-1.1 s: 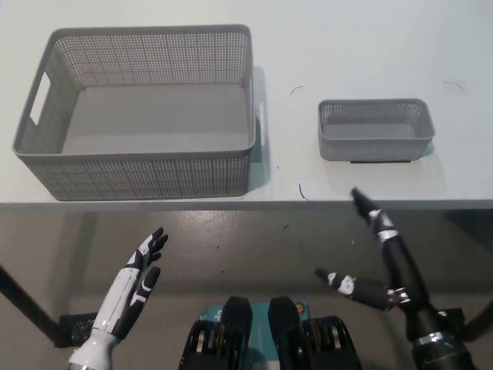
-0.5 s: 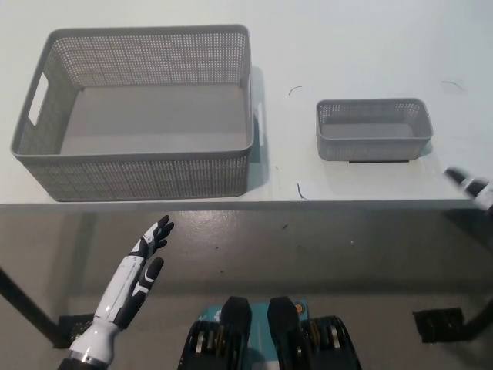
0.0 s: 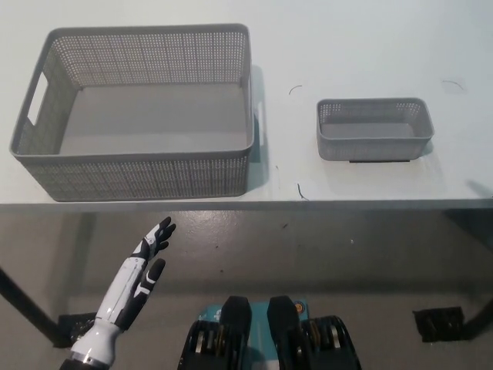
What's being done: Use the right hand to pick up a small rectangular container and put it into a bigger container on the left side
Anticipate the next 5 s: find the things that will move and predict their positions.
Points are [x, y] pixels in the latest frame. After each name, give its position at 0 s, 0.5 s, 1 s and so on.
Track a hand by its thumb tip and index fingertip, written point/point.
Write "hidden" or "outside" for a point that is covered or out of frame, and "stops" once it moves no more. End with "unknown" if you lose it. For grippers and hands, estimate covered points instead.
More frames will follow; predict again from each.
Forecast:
small gray rectangular basket: [376, 129] [376, 129] [376, 129] [376, 129] [376, 129] [376, 129] [373, 128] [367, 114] hidden hidden [171, 6]
left robot hand: [163, 260]/[169, 217] [163, 261]/[169, 219] [162, 264]/[169, 224] [161, 273]/[167, 230] [162, 272]/[168, 229] [163, 271]/[170, 228] [166, 270]/[173, 227] [167, 274]/[173, 231] [167, 282]/[174, 239] [170, 288]/[176, 246] [173, 289]/[181, 247]
right robot hand: outside [398, 13]/[412, 0] [379, 98]/[351, 35] [374, 99]/[347, 43] [374, 131]/[350, 78] [372, 153]/[355, 99] [365, 154]/[357, 99] [352, 137]/[361, 82] outside outside outside

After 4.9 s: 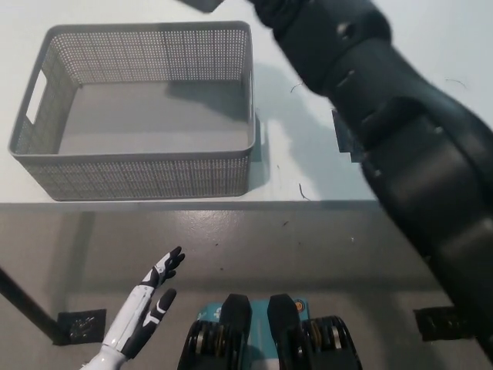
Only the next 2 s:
small gray rectangular basket: [185, 0] [115, 29] [156, 132] stops
left robot hand: [173, 290]/[180, 247] [174, 287]/[182, 244] [176, 279]/[183, 236] stops
right robot hand: outside [101, 44]/[123, 0] [139, 69]/[143, 0] outside outside

